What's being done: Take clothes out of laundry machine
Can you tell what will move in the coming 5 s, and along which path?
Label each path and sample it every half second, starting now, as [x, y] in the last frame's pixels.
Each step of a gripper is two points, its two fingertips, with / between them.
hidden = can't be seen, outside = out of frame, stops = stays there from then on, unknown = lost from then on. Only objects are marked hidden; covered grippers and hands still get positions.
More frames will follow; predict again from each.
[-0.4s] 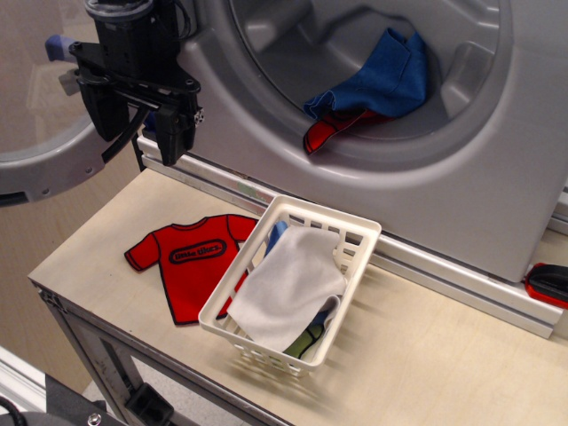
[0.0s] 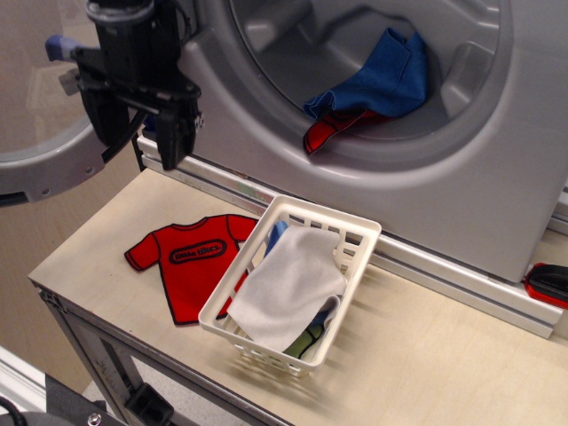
blue cloth pants: [380, 80] [380, 80] [380, 80] [380, 80] [380, 80] [384, 82] [388, 79] [389, 74] [363, 98] [340, 153] [337, 214]
red cloth with black trim: [344, 123] [344, 123] [344, 123] [344, 123] [344, 123] [343, 126] [343, 126] [344, 122] [315, 146] [285, 202] [277, 260]
black robot gripper: [110, 144]/[171, 169] [177, 137]/[236, 159] [243, 131]/[301, 149] [284, 116]/[340, 134] [308, 95]/[362, 117] [314, 110]/[367, 130] [318, 118]/[369, 137] [320, 119]/[349, 130] [285, 143]/[306, 151] [252, 194]/[272, 203] [246, 248]/[266, 258]

